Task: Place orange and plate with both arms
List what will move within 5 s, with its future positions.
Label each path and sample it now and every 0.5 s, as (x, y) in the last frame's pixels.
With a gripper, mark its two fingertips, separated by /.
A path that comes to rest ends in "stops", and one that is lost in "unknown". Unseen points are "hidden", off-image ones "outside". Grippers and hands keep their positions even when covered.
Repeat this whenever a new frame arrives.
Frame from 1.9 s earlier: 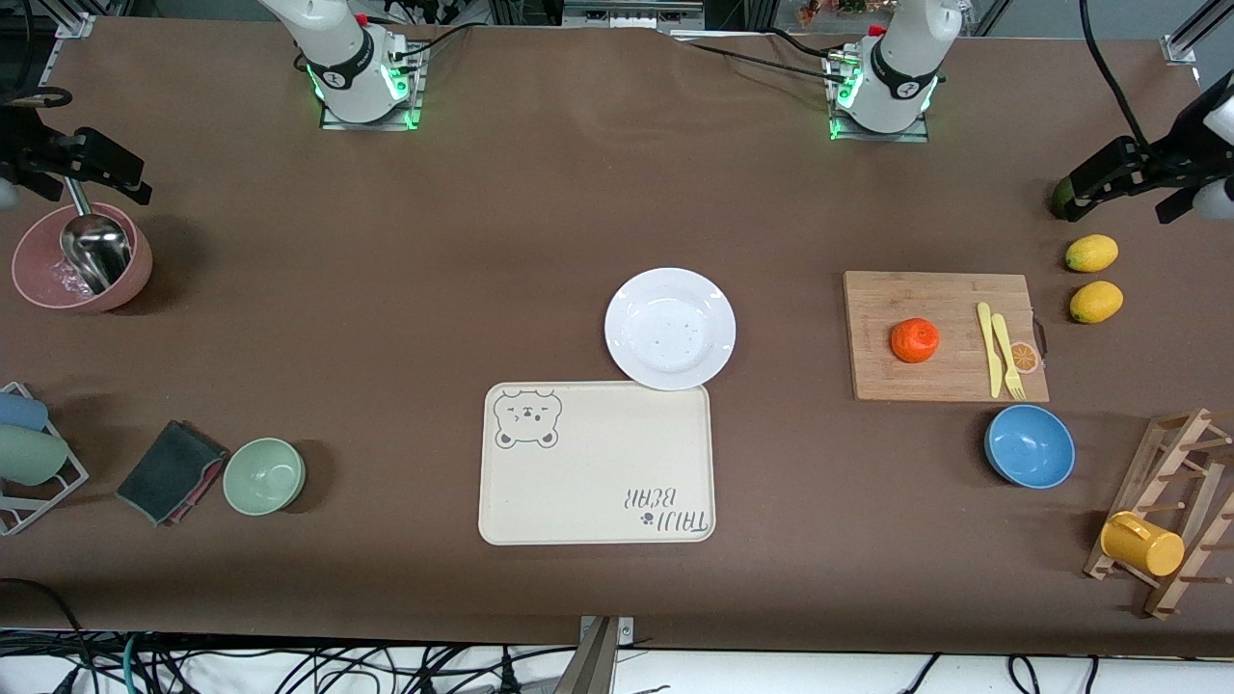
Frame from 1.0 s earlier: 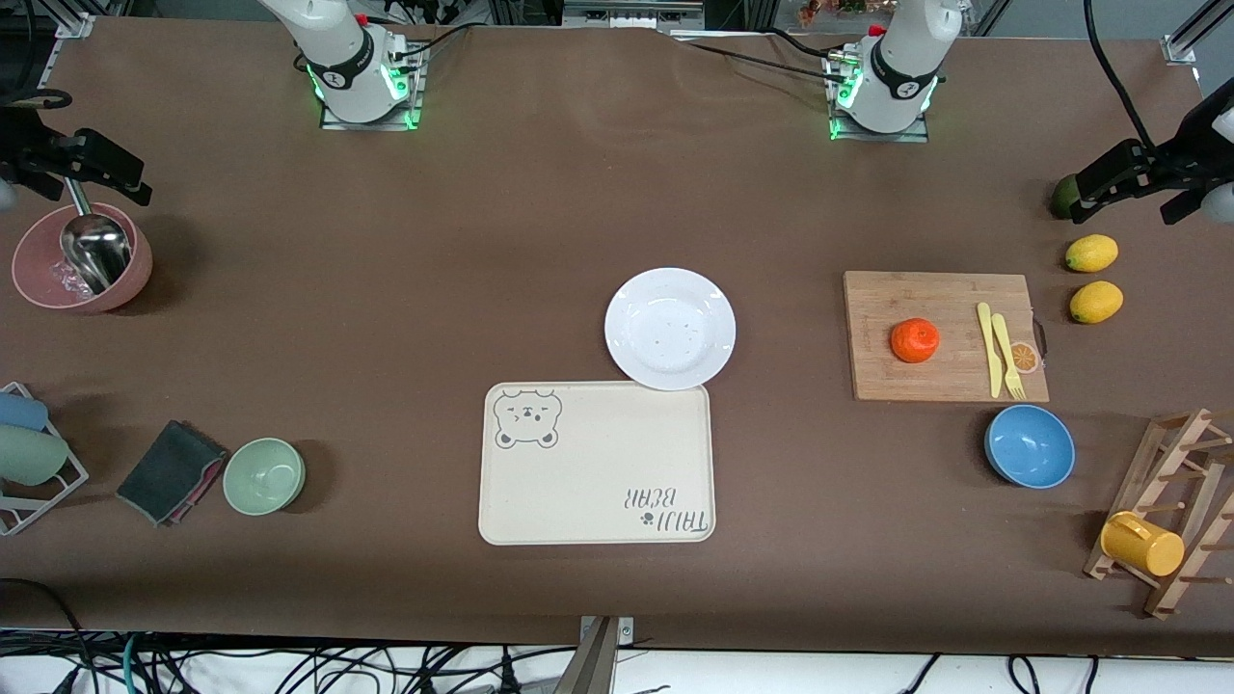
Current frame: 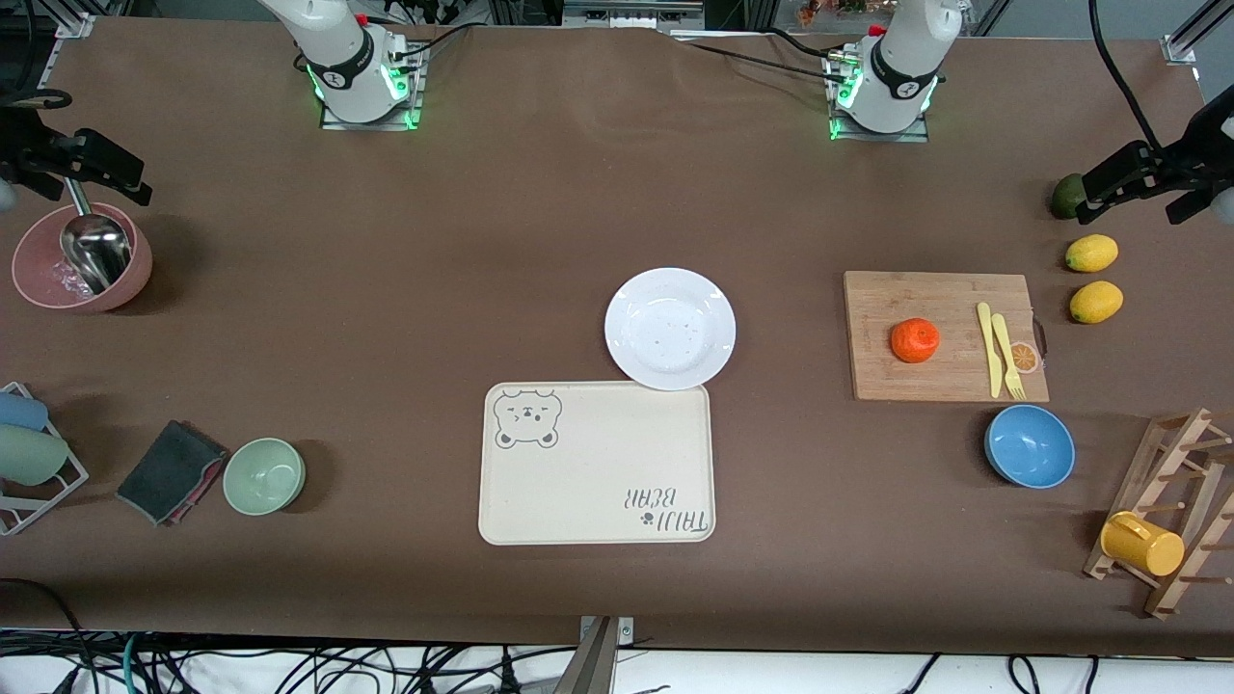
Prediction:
orange: (914, 339) (914, 339) (914, 339) (914, 339) (914, 339) (914, 339) (914, 339) (914, 339) (896, 343) (774, 313) (675, 297)
robot's left gripper: (1082, 216)/(1165, 216) (1081, 216)/(1165, 216) (1081, 222)/(1163, 221) (1025, 286)/(1095, 285) (966, 312)/(1026, 310) (929, 333)/(982, 330) (909, 345)/(958, 341) (892, 342)/(937, 335) (883, 343)/(919, 339) (746, 310)/(784, 308) (658, 293)/(694, 290)

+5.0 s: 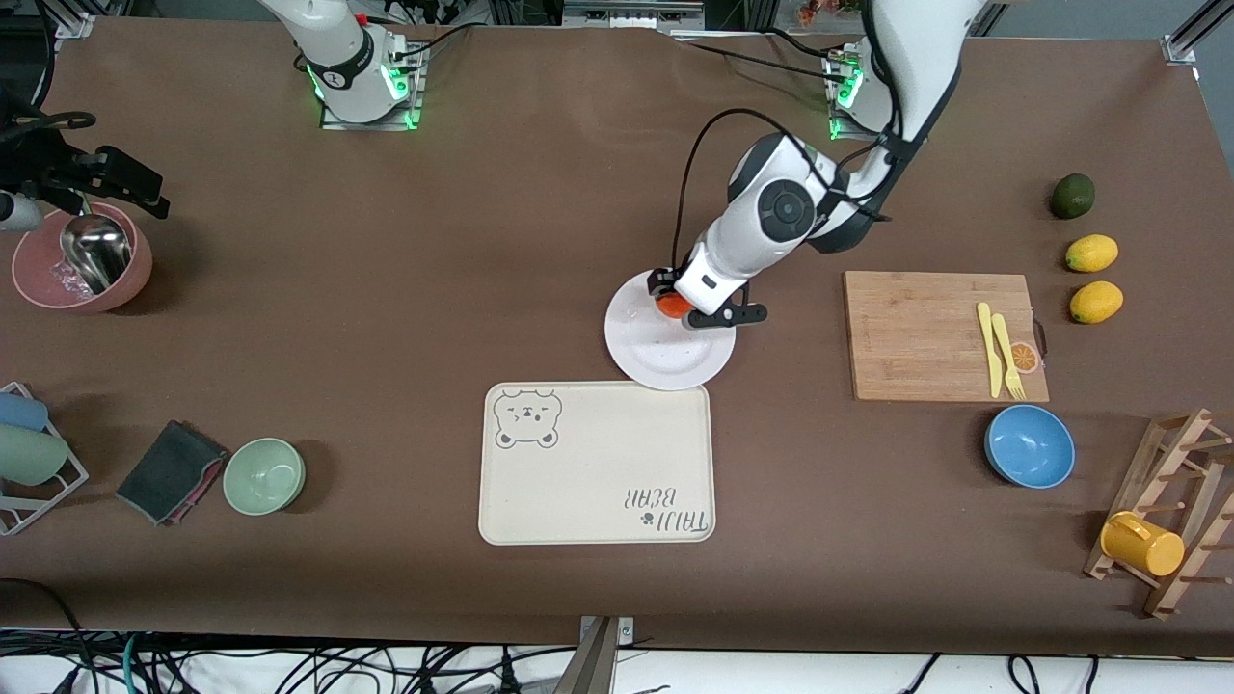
orange: (675, 297) (668, 318) (674, 322) stops
robot's left gripper: (658, 293)/(693, 290) (652, 313)/(687, 309) (653, 316)/(688, 312) (658, 325)/(703, 318) (712, 341)/(761, 330) (859, 311)/(914, 302) (989, 266)/(1055, 254) (1020, 231)/(1091, 216) (1026, 229)/(1098, 214) (1042, 223)/(1118, 208) (1047, 224)/(1123, 209)
robot's right gripper: (82, 207)/(161, 211) (82, 207)/(161, 211) (82, 207)/(161, 211) (82, 207)/(161, 211) (109, 206)/(188, 206) (259, 230)/(316, 218) (383, 277)/(414, 268) (482, 305)/(504, 288) (566, 319)/(587, 301) (595, 331)/(612, 314) (617, 326)/(631, 313)

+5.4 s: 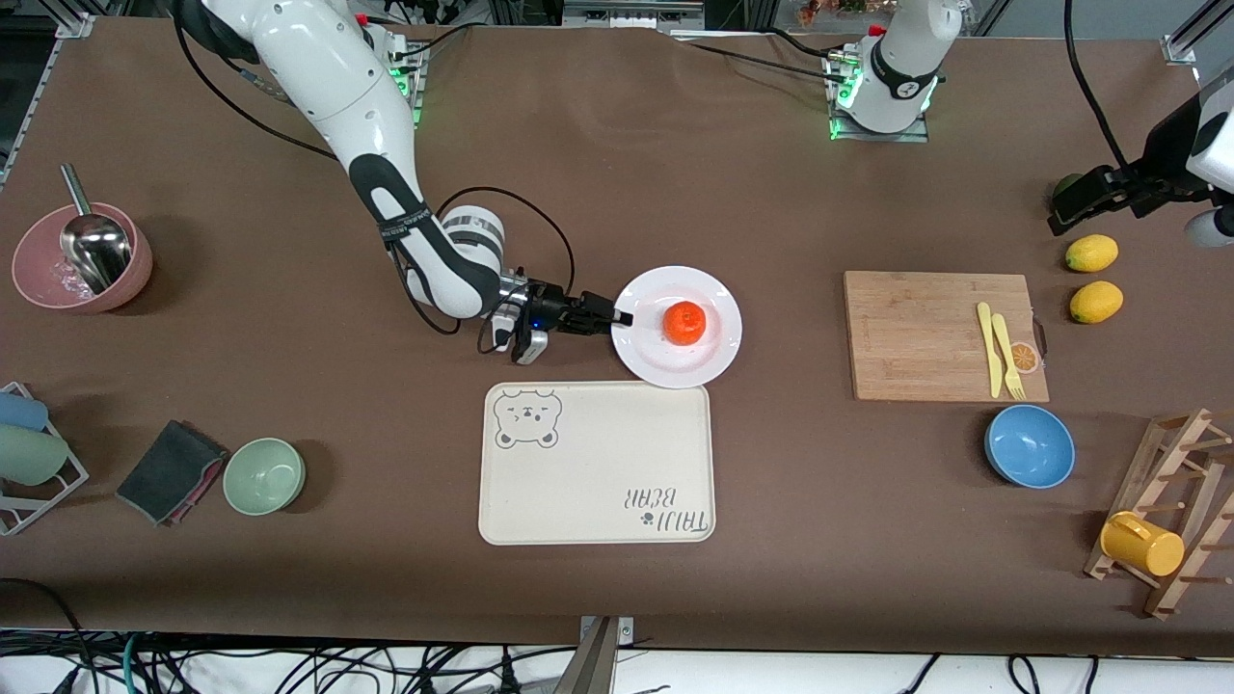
orange: (684, 322) (686, 322) (685, 326) (680, 351) (643, 409) (616, 458) (612, 474) stops
white plate: (677, 326) (681, 326) (682, 330) (680, 349) (641, 407) (615, 456) (612, 473) stops
robot's right gripper: (620, 329)/(632, 320) (632, 329)/(635, 326) (633, 330)/(634, 329) (637, 346)/(638, 345) (603, 403)/(604, 402) (553, 455)/(554, 455) (563, 464)/(564, 464) (531, 467)/(553, 462) (467, 465)/(515, 451) (289, 416)/(355, 401) (131, 302)/(213, 292)

